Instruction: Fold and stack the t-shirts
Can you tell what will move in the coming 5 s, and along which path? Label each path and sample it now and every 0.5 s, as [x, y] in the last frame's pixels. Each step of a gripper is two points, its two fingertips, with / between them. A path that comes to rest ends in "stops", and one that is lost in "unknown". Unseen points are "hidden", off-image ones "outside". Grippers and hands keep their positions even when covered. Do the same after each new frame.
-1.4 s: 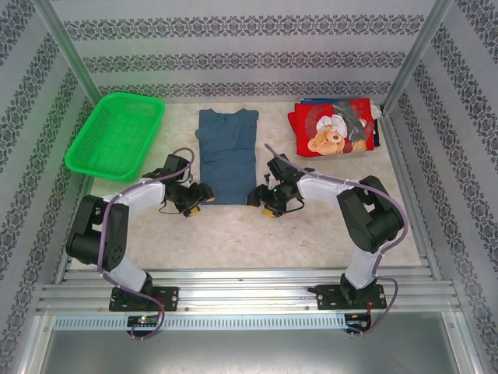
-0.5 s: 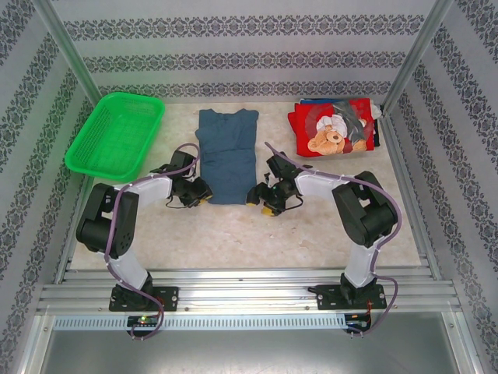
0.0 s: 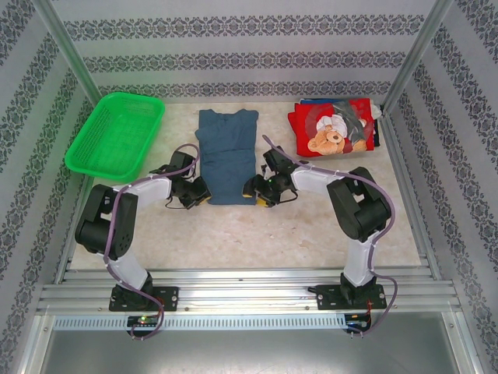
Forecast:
slate blue t-shirt: [227, 157] [224, 165] [220, 173] [217, 182] [218, 174] [219, 174] [219, 173] [219, 173] stops
robot's left gripper: [212, 198]/[213, 197] [211, 199]/[211, 199] [196, 220]/[196, 220] [197, 209]/[198, 208] [197, 194]/[197, 193] [197, 182]/[197, 181] [193, 168]/[194, 167] [191, 159]/[191, 159] [192, 155]/[192, 155] [189, 150]/[195, 139] [183, 127]/[195, 114]
robot's right gripper: [243, 196]/[254, 203] [249, 203]/[249, 204] [238, 229]/[238, 230] [236, 215]/[236, 216] [237, 184]/[237, 184] [235, 169]/[236, 169] [231, 154]/[232, 154] [229, 146]/[230, 146] [230, 145]/[230, 145] [227, 138]/[233, 143] [235, 118]/[242, 123]

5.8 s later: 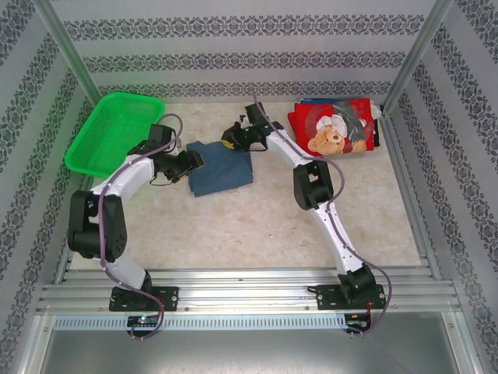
slate blue t-shirt: [220, 168] [224, 162] [225, 161] [225, 161] [228, 161] [230, 161] [231, 161] [233, 161] [251, 151] [272, 139] [299, 129]
robot's left gripper: [193, 172]/[205, 163] [199, 163]/[215, 154] [218, 170]/[229, 164] [218, 177]/[229, 171] [218, 177]/[228, 171] [219, 178]/[229, 172] [221, 178]/[230, 173] [201, 146]/[212, 138] [174, 174]/[184, 166] [172, 179]/[180, 172] [171, 183]/[180, 176]
robot's right gripper: [221, 140]/[223, 142] [228, 123]/[239, 133] [246, 155]/[260, 160] [234, 156]/[249, 160] [241, 161]/[257, 162] [243, 162]/[260, 163] [241, 165]/[255, 165] [252, 164]/[253, 164] [267, 143]/[267, 143] [281, 130]/[282, 129] [303, 114]/[303, 114]

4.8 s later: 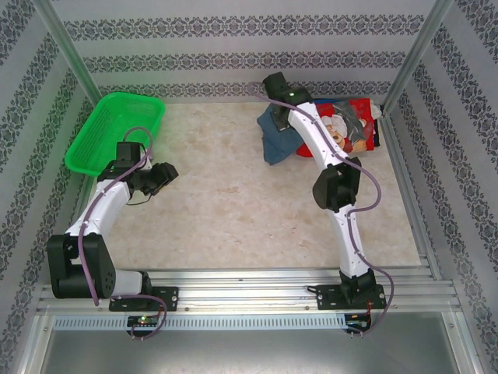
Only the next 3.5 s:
slate blue t-shirt: [286, 132] [319, 125] [329, 121] [333, 125] stops
robot's left gripper: [171, 181]/[180, 174] [171, 182]/[180, 174] [162, 162]/[177, 151] [145, 127]/[166, 113] [168, 144]/[196, 137] [167, 154]/[197, 154] [139, 189]/[169, 183] [142, 184]/[169, 181]
robot's right gripper: [291, 120]/[292, 119] [322, 111]/[322, 110] [353, 110]/[353, 110] [353, 121]/[365, 125] [353, 103]/[376, 114] [340, 148]/[366, 157] [335, 189]/[358, 199] [331, 178]/[357, 183]

